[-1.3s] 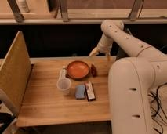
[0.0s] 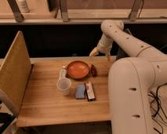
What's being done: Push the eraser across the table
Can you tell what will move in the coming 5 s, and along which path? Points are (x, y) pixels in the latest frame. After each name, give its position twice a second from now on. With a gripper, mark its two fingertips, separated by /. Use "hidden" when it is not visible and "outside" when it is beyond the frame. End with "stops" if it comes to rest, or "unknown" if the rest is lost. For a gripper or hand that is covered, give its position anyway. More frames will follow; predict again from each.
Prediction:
robot's right gripper: (91, 59)/(107, 62) (94, 60)/(104, 62) (98, 61)/(100, 61) (99, 66)/(100, 66) (100, 74)/(101, 73) (98, 74)/(100, 74) (94, 85)/(95, 85) (87, 92)/(88, 92) (86, 93)/(87, 92) (82, 95)/(83, 95) (84, 92)/(85, 91)

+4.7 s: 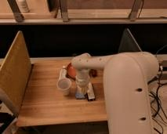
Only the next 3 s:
black and white eraser: (90, 91) (90, 91) (92, 90) (93, 89) (95, 89) hidden (101, 87)
blue sponge: (80, 92) (80, 92) (82, 89) (84, 89) stops
robot's right gripper: (83, 94)/(84, 94) (84, 92)/(85, 92) (86, 91)/(87, 91) (90, 86)/(91, 86) (93, 86)/(93, 85) (100, 83)/(100, 83) (108, 80)/(109, 80)

